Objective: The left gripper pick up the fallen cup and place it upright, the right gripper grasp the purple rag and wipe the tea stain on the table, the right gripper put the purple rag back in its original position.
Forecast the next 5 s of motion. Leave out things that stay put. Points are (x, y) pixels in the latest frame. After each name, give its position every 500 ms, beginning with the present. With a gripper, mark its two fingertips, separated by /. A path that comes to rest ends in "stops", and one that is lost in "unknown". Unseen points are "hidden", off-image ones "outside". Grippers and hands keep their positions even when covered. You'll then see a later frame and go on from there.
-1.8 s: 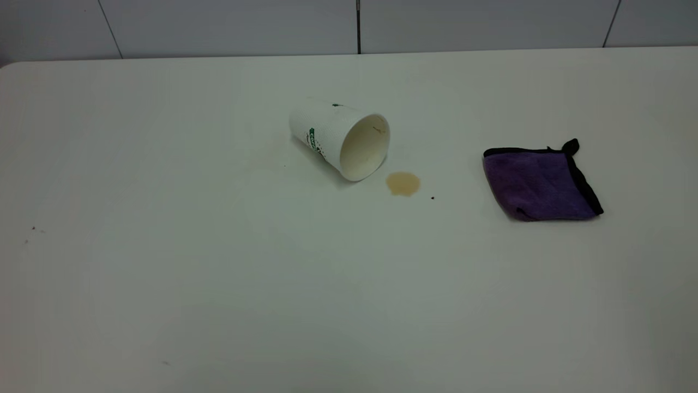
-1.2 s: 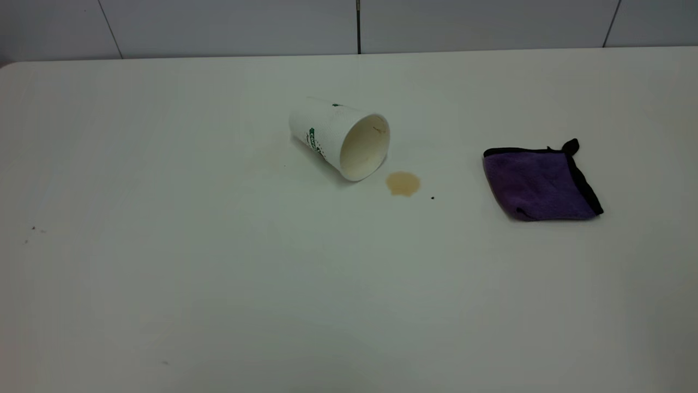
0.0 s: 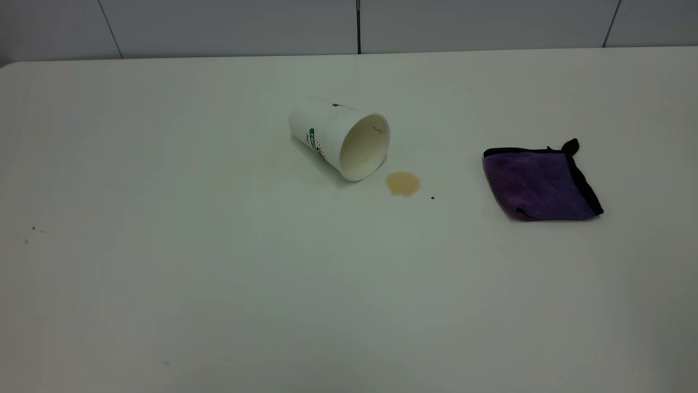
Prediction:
white paper cup: (339, 139) (339, 139) (339, 139) (339, 139) (339, 139) (339, 139) (339, 139) (338, 139) (333, 138) (311, 126) (268, 99)
robot's left gripper: outside outside outside (139, 68)/(180, 87) (296, 75)/(328, 102) (356, 87)/(381, 119) (350, 89)/(373, 122) (348, 94)/(370, 127) (333, 100)/(354, 130) (309, 102)/(309, 103) (234, 54)/(234, 54)

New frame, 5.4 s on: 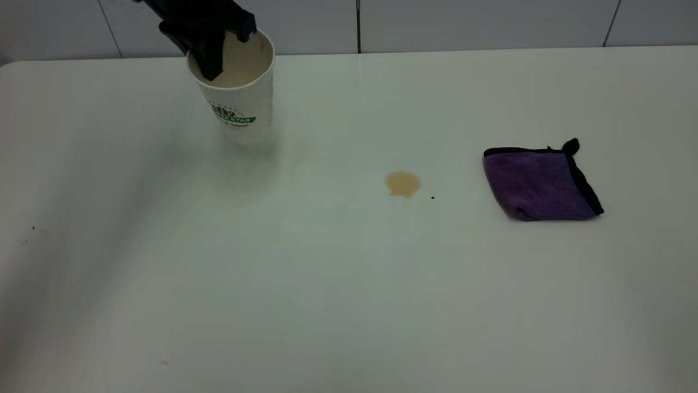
white paper cup: (234, 85) (241, 133) stops
robot's left gripper: (215, 72)/(215, 72) (222, 125)/(222, 125) (224, 125)/(227, 126) (205, 63)/(232, 71) outside outside stops

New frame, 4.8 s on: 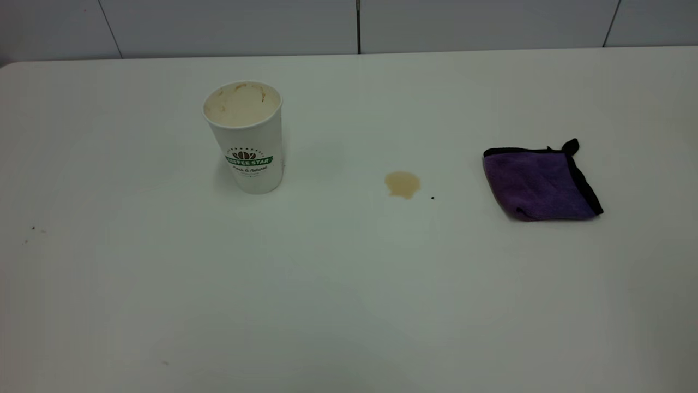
purple rag with black trim: (542, 183) (542, 183) (542, 183) (542, 183) (542, 183) (542, 183) (542, 183) (542, 183) (551, 181) (523, 178) (465, 174)
robot's right gripper: outside outside outside outside outside (690, 72)/outside (560, 107)/(604, 99) (512, 146)/(549, 138) (526, 158)/(562, 148) (499, 149)/(500, 149) (423, 140)/(424, 140)

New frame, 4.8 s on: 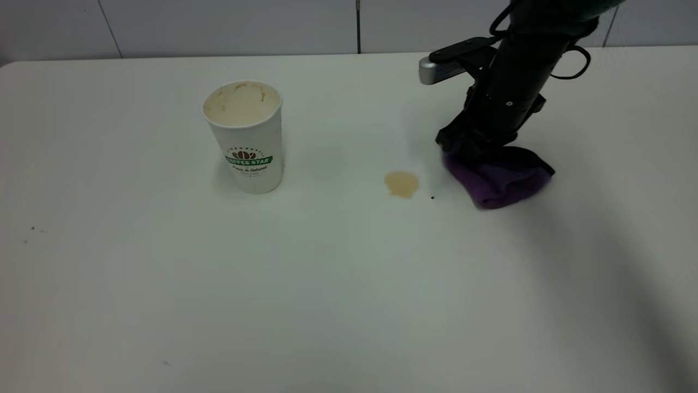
purple rag with black trim: (496, 175) (433, 174) (444, 174) (456, 175) (497, 176) (549, 177) (547, 178) stops
robot's right gripper: (456, 144)/(457, 144) (385, 146)/(386, 146) (326, 194)/(328, 194) (385, 164)/(387, 163) (496, 151)/(498, 150) (530, 158)/(534, 157) (484, 125)/(516, 120) outside outside outside outside

